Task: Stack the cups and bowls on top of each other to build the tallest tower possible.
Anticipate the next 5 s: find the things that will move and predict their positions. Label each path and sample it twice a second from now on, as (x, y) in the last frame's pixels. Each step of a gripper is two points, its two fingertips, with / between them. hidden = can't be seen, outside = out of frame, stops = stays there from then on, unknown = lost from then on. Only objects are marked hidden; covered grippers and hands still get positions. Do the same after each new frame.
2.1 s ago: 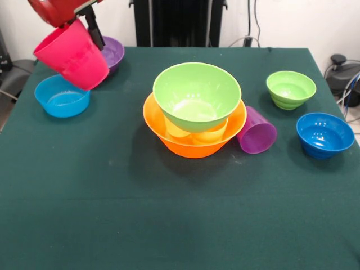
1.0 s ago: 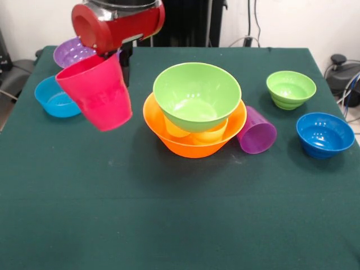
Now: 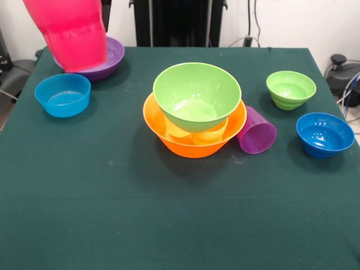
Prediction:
pink cup: (70, 27) (100, 16) (137, 11) (150, 17) (156, 37) (160, 46) (156, 43) (164, 43) (180, 44) (188, 56) (187, 59)
robot gripper: (98, 32)/(106, 30) (126, 24)/(133, 23) (162, 19)/(168, 19) (173, 23)/(180, 23) (177, 37)/(184, 37) (177, 44)/(184, 46) (169, 42)/(177, 46) (176, 42)/(184, 46) (192, 44)/(200, 47) (198, 57)/(206, 61) (196, 60)/(204, 64)

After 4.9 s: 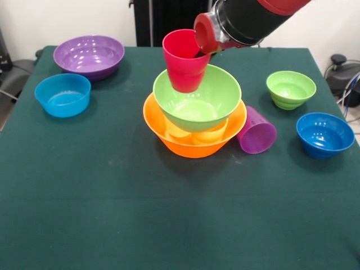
pink cup: (187, 60) (186, 57) (197, 56) (204, 60) (203, 68) (204, 81) (204, 88) (202, 74) (199, 66) stops
robot gripper: (196, 60)/(204, 65) (195, 58)/(204, 62) (206, 57)/(215, 61) (212, 60)/(220, 64) (211, 69)/(219, 73) (211, 81)/(220, 86) (211, 89)/(220, 93) (210, 75)/(219, 79) (207, 66)/(216, 70) stops

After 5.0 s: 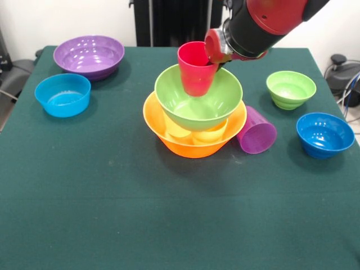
pink cup: (197, 68) (197, 74) (197, 74) (195, 76) (195, 85) (195, 85) (195, 85) (196, 85) (197, 86) (202, 86) (202, 86)
robot gripper: (206, 68)/(215, 72) (206, 73)/(215, 76) (205, 73)/(215, 77) (204, 75)/(214, 79) (203, 84)/(213, 88) (203, 84)/(213, 88) (203, 84)/(213, 88) (204, 84)/(213, 89) (205, 85)/(214, 90) (201, 84)/(220, 92) (201, 84)/(221, 92)

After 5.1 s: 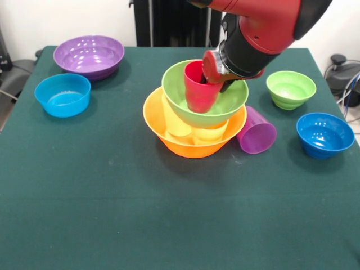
pink cup: (202, 86) (202, 86) (201, 87) (200, 87) stops
robot gripper: (201, 84)/(221, 92) (201, 84)/(221, 92) (200, 85)/(221, 93) (198, 85)/(220, 92) (194, 86)/(219, 91) (191, 87)/(216, 91) (193, 87)/(219, 92) (199, 88)/(225, 92) (203, 86)/(229, 87) (204, 78)/(232, 76) (206, 63)/(236, 61)

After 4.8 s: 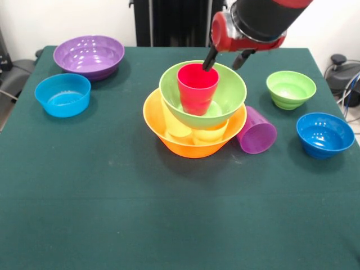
robot gripper: (206, 69)/(235, 67) (207, 53)/(238, 52) (171, 12)/(207, 13) outside outside outside outside (52, 0)/(90, 1) (46, 17)/(84, 19) (51, 34)/(87, 35) (62, 37)/(96, 39)

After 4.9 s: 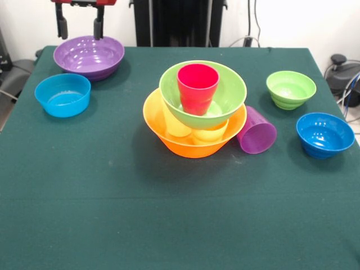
robot gripper: (64, 38)/(98, 39) (56, 36)/(90, 38) (51, 35)/(84, 38) (54, 41)/(86, 45) (56, 52)/(87, 55) (55, 80)/(84, 77) (79, 91)/(105, 83) (92, 90)/(118, 79) (110, 81)/(119, 69) (123, 63)/(114, 52) (103, 44)/(96, 36)

